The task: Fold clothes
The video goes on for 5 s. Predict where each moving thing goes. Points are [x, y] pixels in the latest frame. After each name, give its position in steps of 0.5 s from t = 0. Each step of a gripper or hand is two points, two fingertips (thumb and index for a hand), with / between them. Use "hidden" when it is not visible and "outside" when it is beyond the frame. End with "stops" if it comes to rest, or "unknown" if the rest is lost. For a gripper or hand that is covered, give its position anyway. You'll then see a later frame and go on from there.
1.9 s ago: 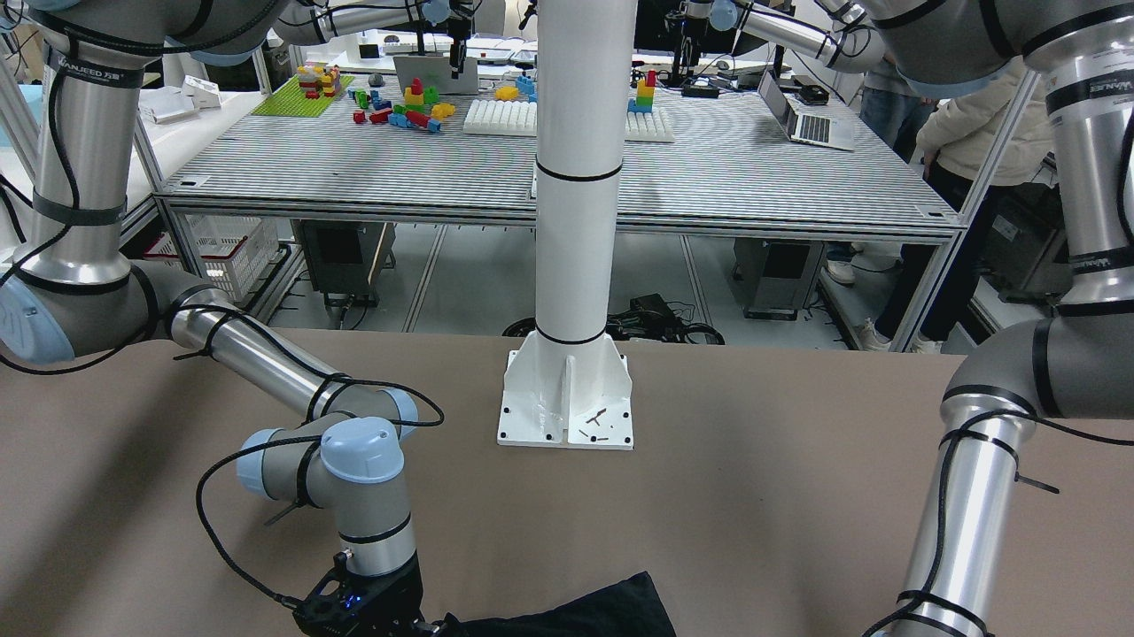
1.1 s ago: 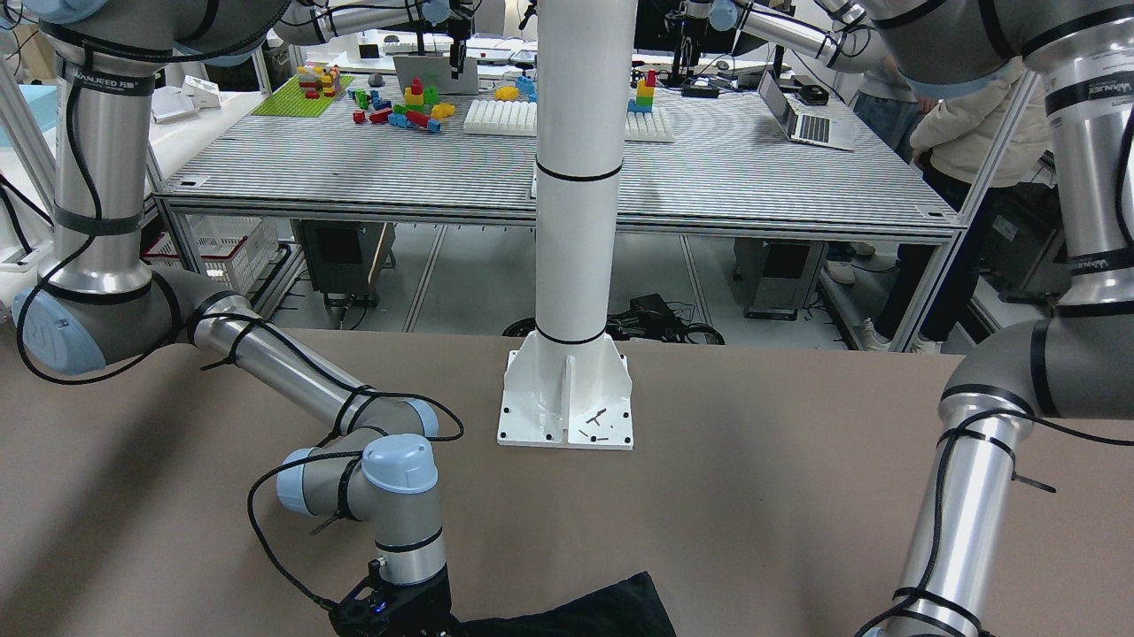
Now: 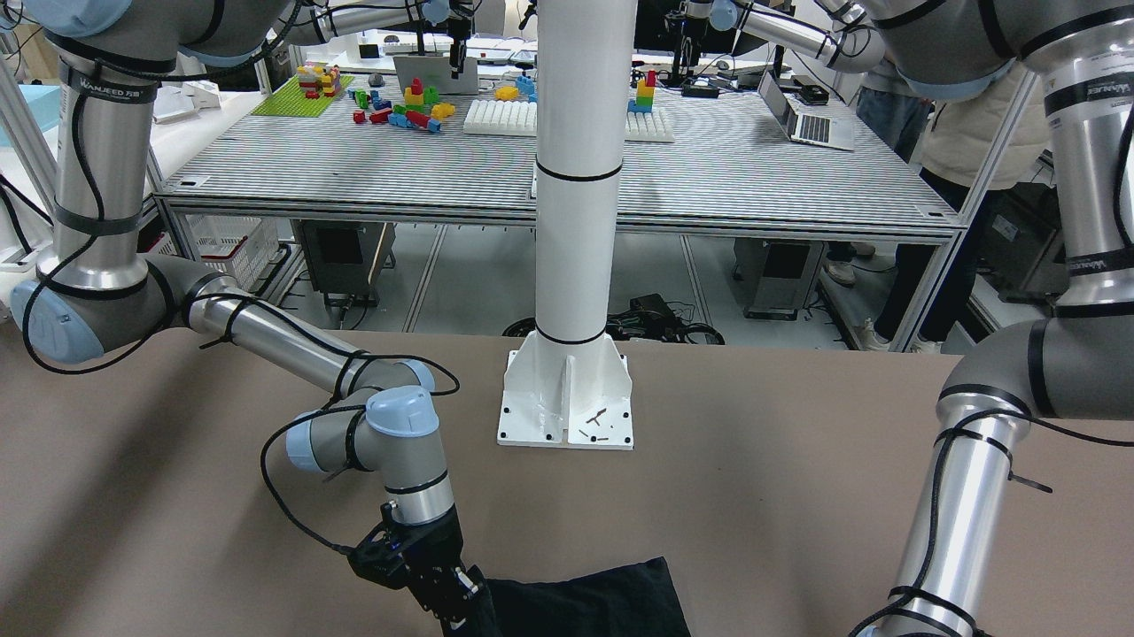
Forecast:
black garment: [583, 612] [572, 604] [561, 596] [550, 588] stops
left gripper: [448, 632]/[471, 625] [443, 608]/[468, 602] [437, 584]/[466, 579] [431, 560]/[463, 556] outside outside outside outside outside outside outside
human hand: outside outside outside [767, 97]/[757, 103] [770, 105]/[761, 110] [773, 114]/[765, 118] [776, 122]/[769, 126] [780, 121]/[774, 126] stops

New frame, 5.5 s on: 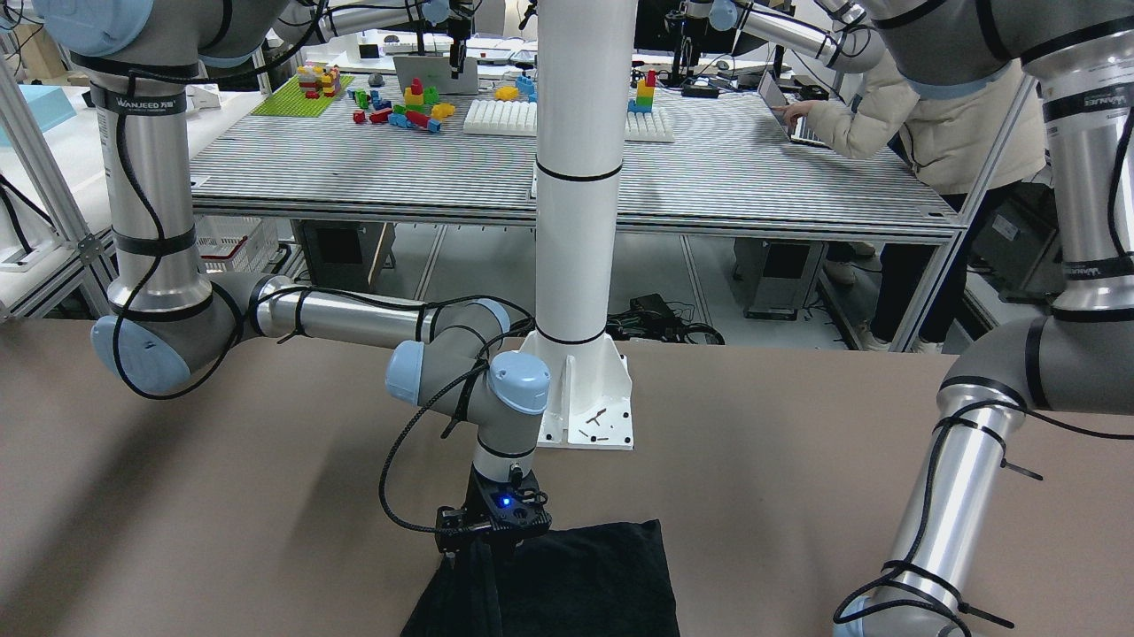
black garment: [549, 587] [549, 587] [549, 587] [549, 587] [549, 587] [546, 586] [531, 582] [521, 579] stops
left gripper: [466, 572]/[508, 570] [466, 561]/[501, 562] [466, 550]/[494, 553] [469, 545]/[487, 548] [467, 540]/[478, 542] [448, 534]/[457, 535] [431, 525]/[440, 525] [420, 518]/[429, 518] outside outside outside
human hand: [787, 113]/[780, 120] [788, 104]/[780, 106] [790, 95]/[780, 92] [788, 92]/[777, 88] [785, 93]/[774, 89] [785, 105]/[773, 105] stops

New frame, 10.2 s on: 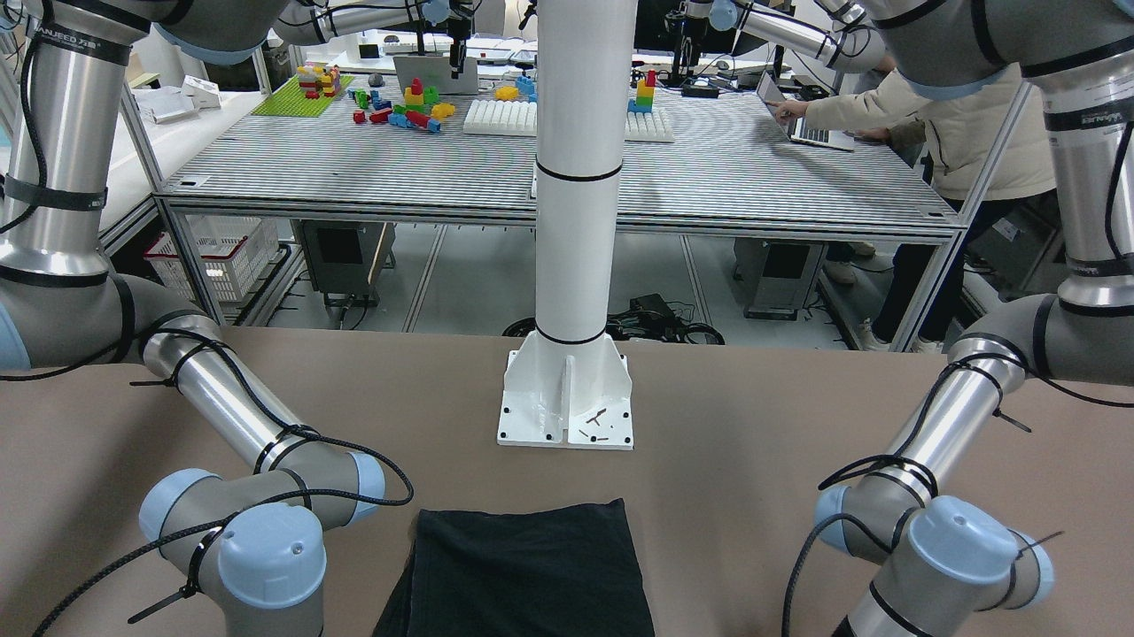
right gripper: outside outside [657, 540]/[697, 547] [636, 530]/[671, 539] [615, 519]/[645, 530] [600, 512]/[625, 523] [603, 512]/[620, 520] [606, 513]/[616, 518] stops

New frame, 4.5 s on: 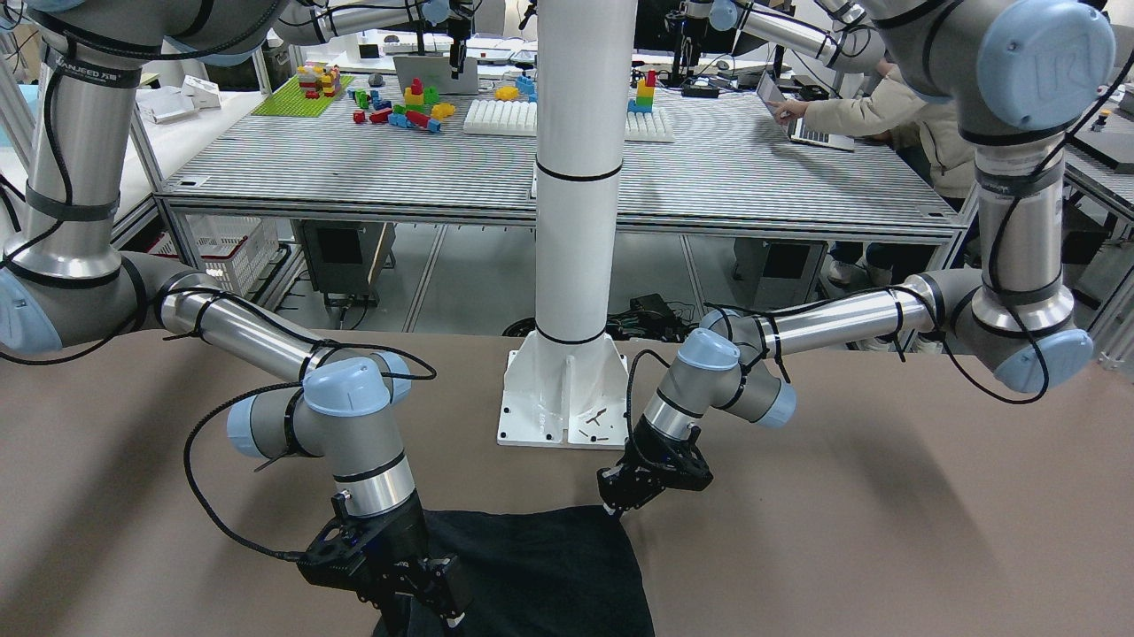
left gripper: [404, 635]/[457, 626] [404, 635]/[457, 626] [403, 635]/[456, 625] [402, 635]/[455, 625] [402, 635]/[455, 625] [402, 635]/[455, 624] [402, 635]/[455, 623] [395, 635]/[449, 624] [375, 635]/[431, 628] [355, 635]/[412, 631] [348, 635]/[408, 630]
right gripper: [610, 513]/[617, 517] [602, 512]/[609, 516] [564, 498]/[571, 502] stops

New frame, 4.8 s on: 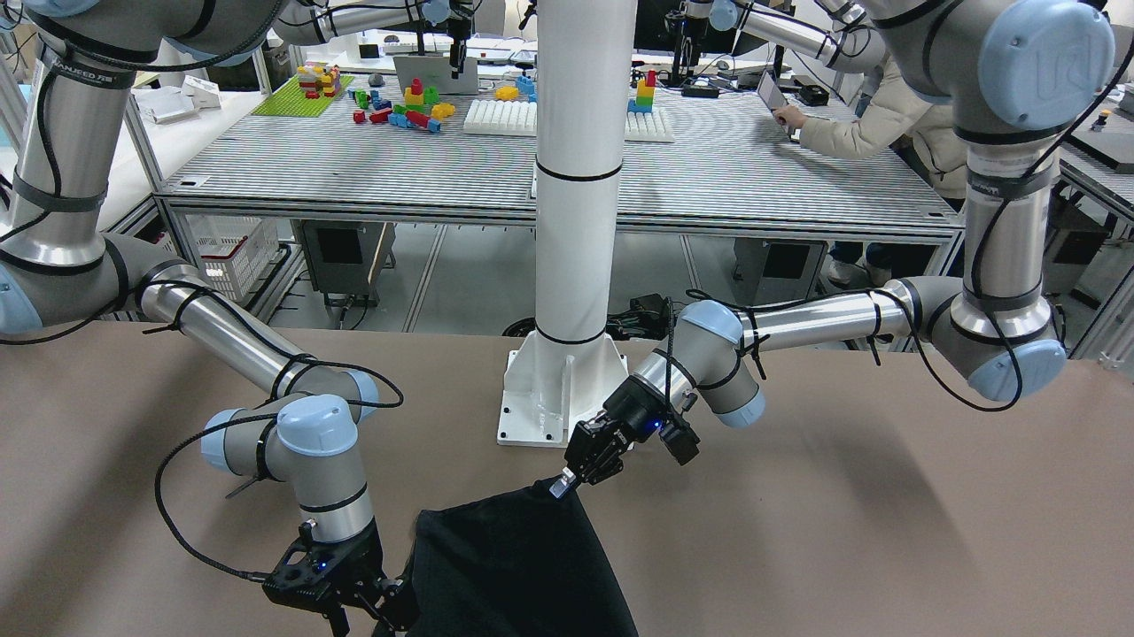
left gripper: [344, 635]/[402, 633] [353, 634]/[414, 626] [357, 633]/[420, 622] [340, 635]/[406, 627] [306, 635]/[378, 634] [289, 635]/[363, 635] outside outside outside outside outside
right gripper: [551, 492]/[558, 497] [565, 498]/[572, 504] [569, 498]/[576, 503] [559, 489]/[566, 495] [555, 492]/[562, 498] [547, 495]/[554, 500] [536, 498]/[543, 504] [534, 502]/[541, 507] [534, 506]/[542, 511] [535, 509]/[542, 515] [537, 515]/[544, 520]

